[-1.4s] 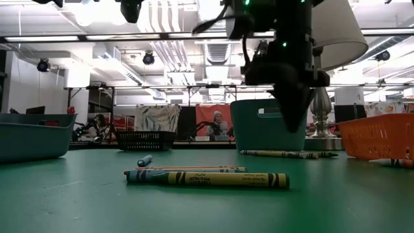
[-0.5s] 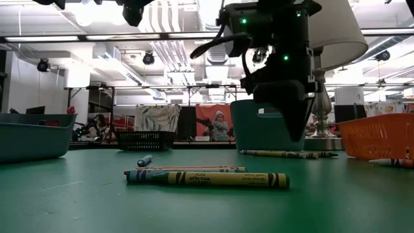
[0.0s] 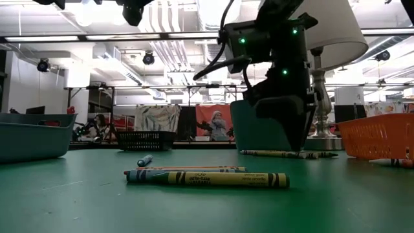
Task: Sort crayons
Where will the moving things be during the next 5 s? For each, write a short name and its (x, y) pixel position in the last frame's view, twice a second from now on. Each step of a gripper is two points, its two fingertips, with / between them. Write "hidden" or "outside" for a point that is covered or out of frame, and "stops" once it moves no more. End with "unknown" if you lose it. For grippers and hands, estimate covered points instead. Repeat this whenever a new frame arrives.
white crayon: (299, 155) (299, 155) (298, 155) (295, 151) (284, 128) (242, 85) (246, 89) (248, 92) hidden hidden hidden
white crayon: (287, 154) (283, 154) (280, 154) stops
robot's left gripper: outside outside outside outside outside outside outside outside outside outside (172, 1)/outside
robot's right gripper: (297, 149)/(301, 146) (290, 152)/(292, 150) (290, 158)/(293, 156) (289, 157)/(289, 157) (284, 129)/(284, 129) (241, 84)/(241, 84) (221, 73)/(221, 73) (262, 106)/(262, 106) (269, 119)/(269, 118) (265, 112)/(265, 111) (262, 81)/(262, 81)

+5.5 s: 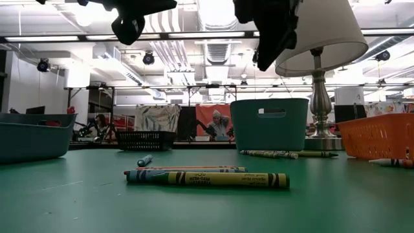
yellow-green crayon: (260, 153) (260, 153) (260, 153) (260, 153) (260, 153) (259, 154) (252, 155) (230, 137) (299, 94) (365, 76) hidden
robot's left gripper: (173, 2)/outside outside outside outside stops
robot's right gripper: (262, 68)/(263, 69) (256, 110)/(259, 111) (259, 130)/(264, 129) (253, 133)/(258, 131) (258, 149)/(263, 147) (259, 157)/(264, 155) (250, 157)/(251, 157) (228, 135)/(228, 135) (260, 82)/(260, 82) (371, 71)/(371, 71) (395, 117)/(395, 117)

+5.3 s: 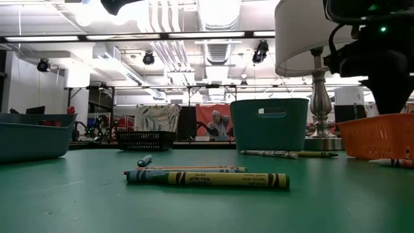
white crayon: (278, 154) (278, 154) (278, 154) (278, 154) (278, 154) (278, 154) (278, 154) (278, 154) (253, 132) (225, 106) (215, 91)
robot's left gripper: outside outside outside outside outside outside stops
robot's right gripper: (391, 122)/(392, 122) (377, 118)/(384, 116) (320, 74)/(329, 77) (277, 78)/(287, 81) (274, 129)/(283, 126) (273, 147)/(282, 142) (269, 153)/(275, 150) (267, 158)/(270, 157) (256, 146)/(256, 146) (217, 100)/(217, 100) (209, 89)/(209, 89)

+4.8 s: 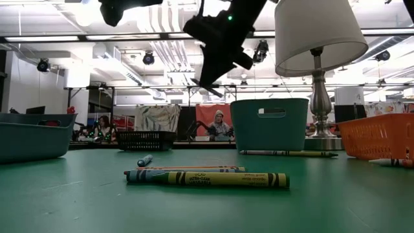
white crayon: (207, 87) (227, 96) hidden hidden hidden hidden hidden hidden hidden hidden hidden
robot's left gripper: outside (160, 1)/outside (160, 1)/outside (160, 5)/(160, 3) (159, 8)/(159, 5) (159, 8)/(159, 5) (163, 11)/(163, 8) (161, 9)/(160, 5) (159, 50)/(156, 48) (132, 128)/(127, 129) (139, 137)/(131, 138)
robot's right gripper: (204, 85)/(204, 85) (225, 95)/(225, 95) (257, 114)/(257, 114) (257, 119)/(258, 118) (254, 118)/(258, 115) (241, 101)/(245, 99) (244, 89)/(245, 88) (286, 69)/(280, 69) (310, 32)/(304, 34) (307, 25)/(302, 28) (306, 24)/(301, 27)

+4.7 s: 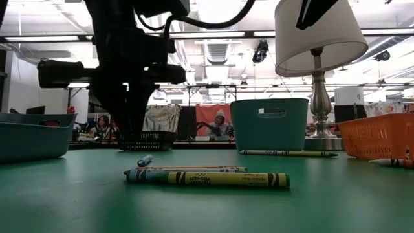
blue crayon: (146, 161) (146, 161) (145, 161) (146, 151) (154, 109) hidden hidden hidden hidden hidden hidden
robot's left gripper: (134, 135)/(129, 136) (153, 137)/(137, 141) (151, 160)/(136, 164) (143, 161)/(142, 161) (155, 100)/(155, 100) (148, 108)/(148, 108) (144, 121)/(144, 121) (146, 124)/(144, 125) (164, 102)/(164, 101) (172, 58)/(172, 56) (168, 29)/(167, 26)
robot's right gripper: (308, 25)/(303, 27) (304, 23)/(299, 26) (304, 23)/(300, 26) (304, 23)/(300, 26) (304, 23)/(299, 26) (300, 22)/(296, 25) (296, 23)/(292, 25) (296, 23)/(292, 25) (290, 22)/(287, 25) (282, 26)/(279, 29) (261, 41)/(262, 43)

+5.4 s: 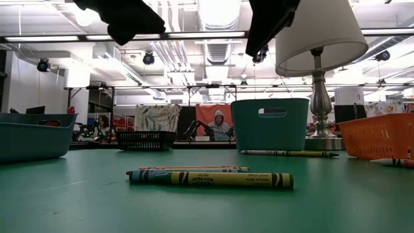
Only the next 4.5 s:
yellow-green crayon: (310, 154) (310, 154) (310, 154) (310, 154) (310, 154) (310, 154) (310, 154) (309, 154) (304, 139) (300, 118)
robot's right gripper: (251, 54)/(252, 55) (248, 65)/(250, 66) (280, 110)/(282, 109) (298, 127)/(299, 125) (307, 136)/(307, 133) (305, 148)/(305, 142) (309, 155)/(309, 149) (308, 158)/(308, 158) (301, 142)/(301, 142) (320, 97)/(320, 97)

